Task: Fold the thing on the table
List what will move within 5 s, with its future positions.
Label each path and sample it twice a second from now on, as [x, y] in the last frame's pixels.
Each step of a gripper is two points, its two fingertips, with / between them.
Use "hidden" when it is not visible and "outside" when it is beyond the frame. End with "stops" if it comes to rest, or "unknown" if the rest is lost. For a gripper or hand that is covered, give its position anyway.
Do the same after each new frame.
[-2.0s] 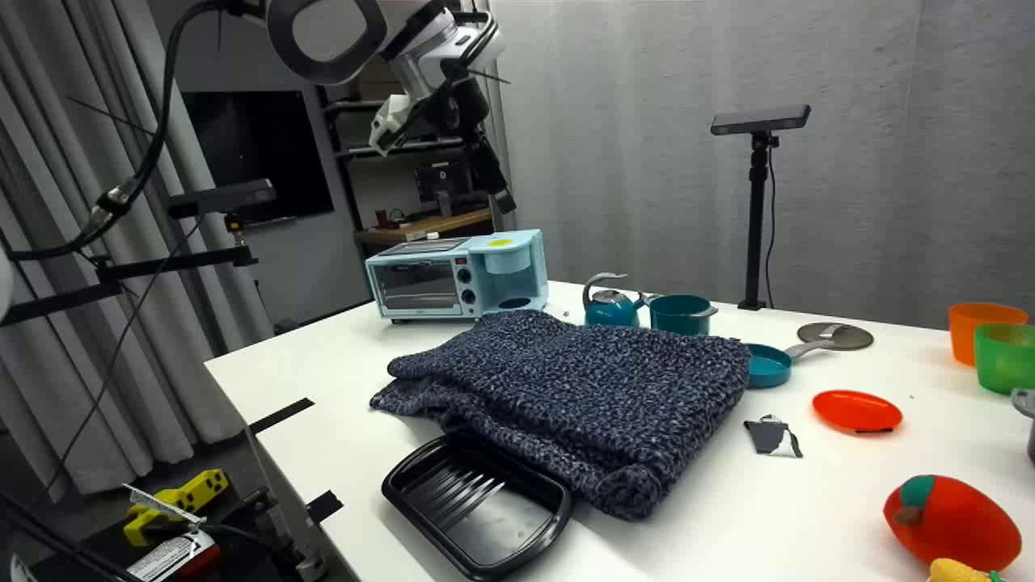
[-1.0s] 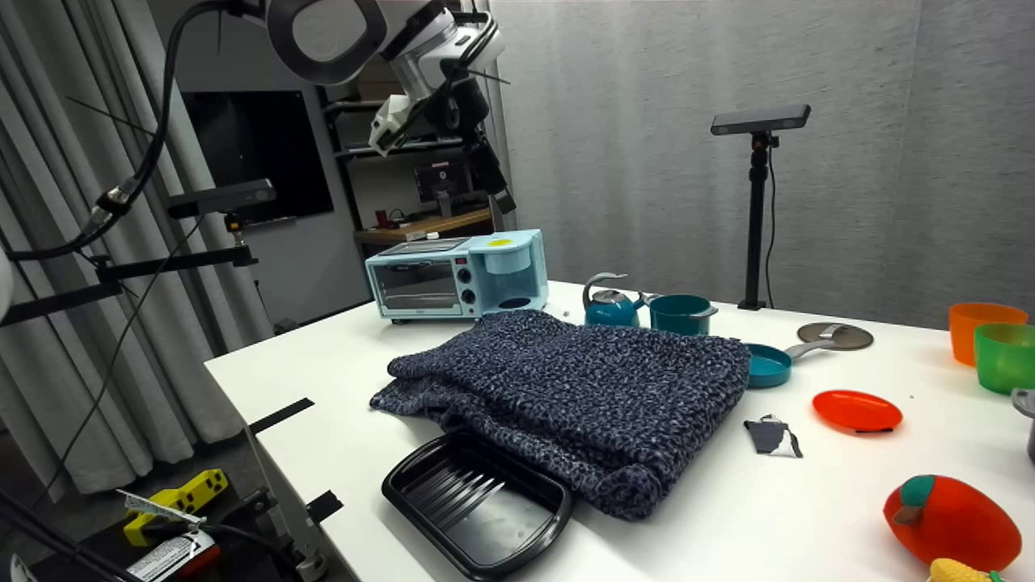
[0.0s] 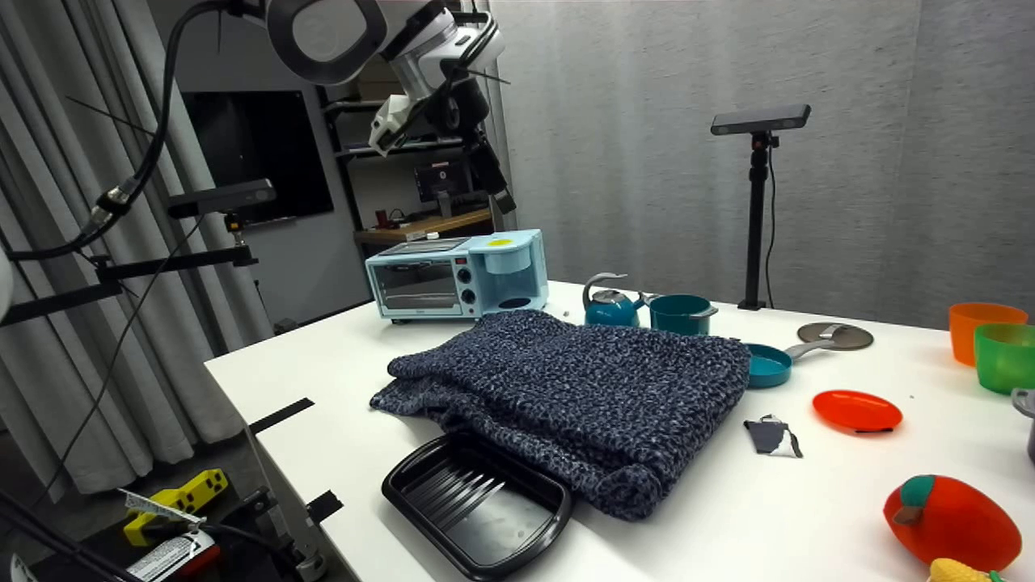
gripper: [509, 211]/[498, 187] [509, 211]/[498, 187] [514, 231]/[504, 206] [508, 303]/[503, 274] [492, 319]/[489, 290] [458, 326]/[448, 302] [409, 342]/[395, 320] [416, 345]/[396, 327] [389, 358]/[357, 341] [383, 365]/[347, 347] [388, 369]/[346, 355]

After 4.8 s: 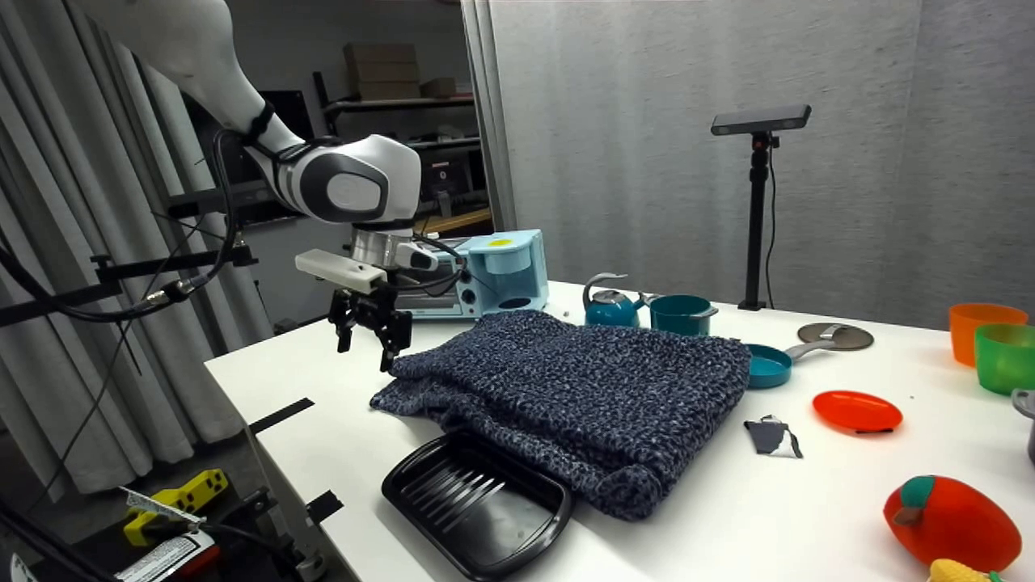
gripper: [384, 369]/[345, 351] [392, 363]/[348, 354] [413, 343]/[367, 347] [421, 337]/[376, 346] [417, 336]/[372, 345] [416, 335]/[371, 345] [416, 337]/[371, 347] [436, 342]/[393, 357] [442, 349]/[400, 365] [435, 348]/[395, 363] [417, 371]/[376, 380]

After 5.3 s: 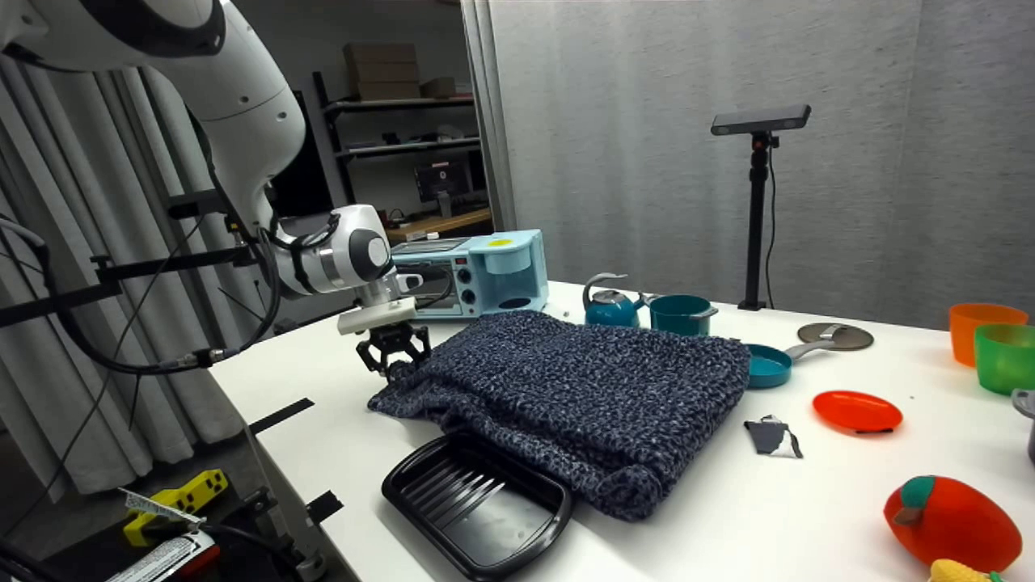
dark blue speckled knit cloth: [574, 401] [573, 399] [572, 397] [573, 396] [584, 403] [602, 424] [617, 448] stops
gripper: [419, 377]/[392, 383] [420, 368]/[415, 369] [426, 333]/[423, 333] [453, 314]/[450, 314] [522, 338]/[519, 336] [633, 437]/[627, 433] [662, 459]/[607, 427] [557, 362]/[492, 346] [451, 306]/[404, 308] [456, 280]/[420, 276] [457, 280]/[422, 272]

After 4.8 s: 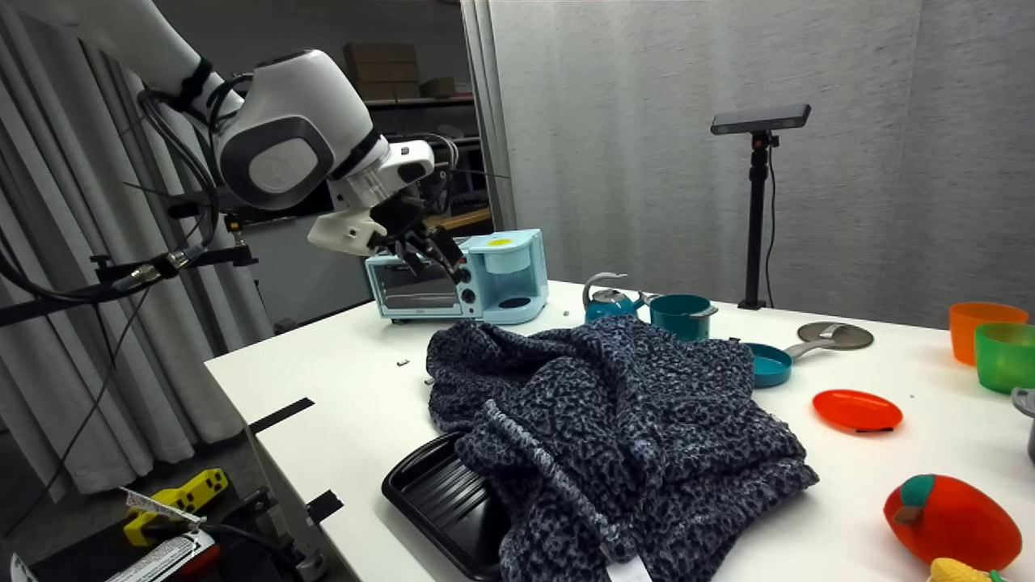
dark blue speckled knit cloth: [613, 441] [613, 441] [613, 441] [613, 441] [613, 441] [613, 441] [615, 440] [620, 435] [625, 429] [633, 422] [644, 416]
gripper: [457, 280]/[422, 272] [450, 295]/[416, 286] [436, 329]/[405, 313] [425, 340]/[401, 320] [430, 344]/[409, 323] [470, 342]/[449, 323] [481, 332]/[471, 326] [525, 268]/[524, 268] [611, 210]/[609, 210] [685, 188]/[683, 189] [727, 180]/[724, 181]

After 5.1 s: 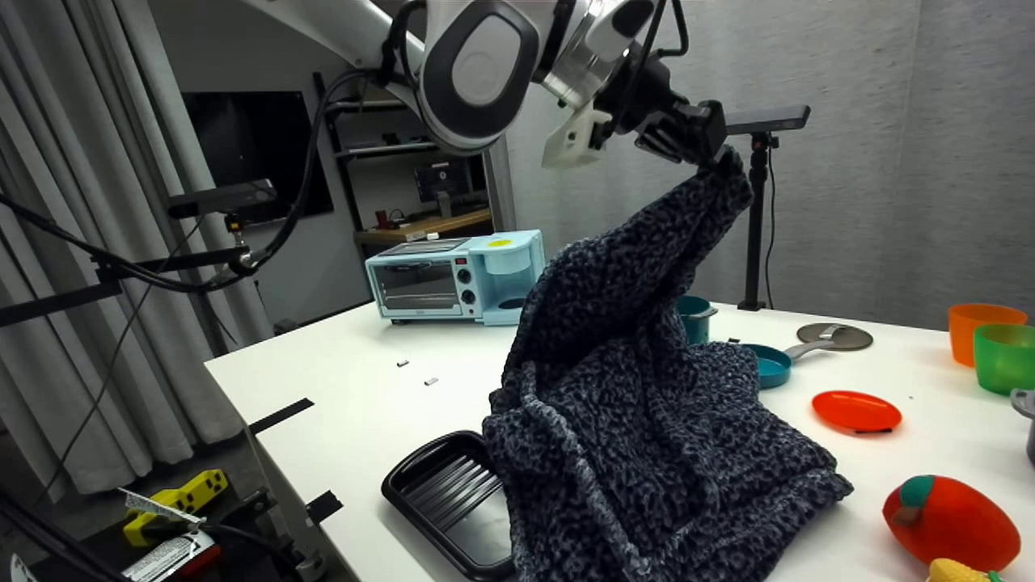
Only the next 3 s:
dark blue speckled knit cloth: [645, 415] [653, 412] [651, 419] [650, 420] [642, 440] stops
gripper: [729, 172]/[726, 173] [727, 154]/[724, 154] [763, 209]/[757, 210] [775, 212]/[734, 216] [772, 196]/[711, 207] [806, 142]/[729, 179] [740, 135]/[676, 163]

